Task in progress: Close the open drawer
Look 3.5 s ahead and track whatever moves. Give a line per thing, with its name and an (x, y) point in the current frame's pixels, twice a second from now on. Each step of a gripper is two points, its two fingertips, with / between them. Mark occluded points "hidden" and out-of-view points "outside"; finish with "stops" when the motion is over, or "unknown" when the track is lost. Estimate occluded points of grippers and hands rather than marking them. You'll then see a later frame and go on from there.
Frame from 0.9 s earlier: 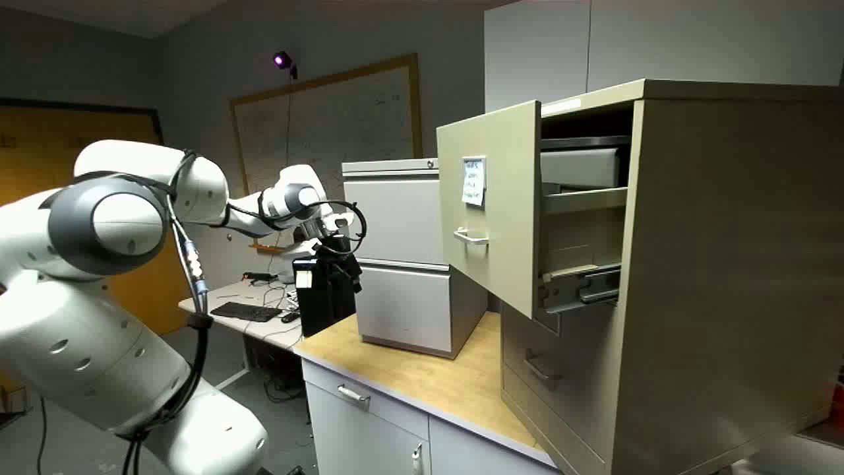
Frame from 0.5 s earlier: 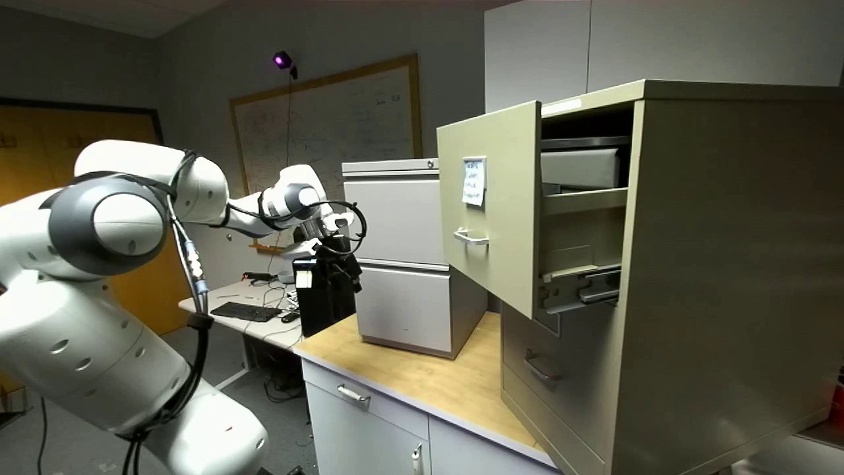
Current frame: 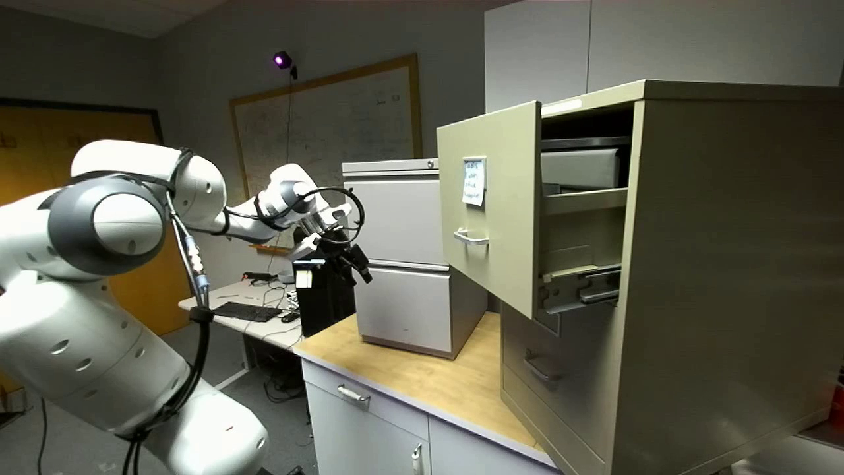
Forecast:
beige filing cabinet drawer with paper label: (524, 212) (524, 212) (524, 212) (524, 212) (524, 212) (528, 212) (541, 209) (553, 207)
gripper: (369, 279)/(354, 284) (383, 261)/(379, 263) (401, 246)/(401, 246) (432, 236)/(432, 236) (447, 216)/(447, 216) (452, 215)/(452, 215) (471, 213)/(471, 213) (491, 211)/(491, 211)

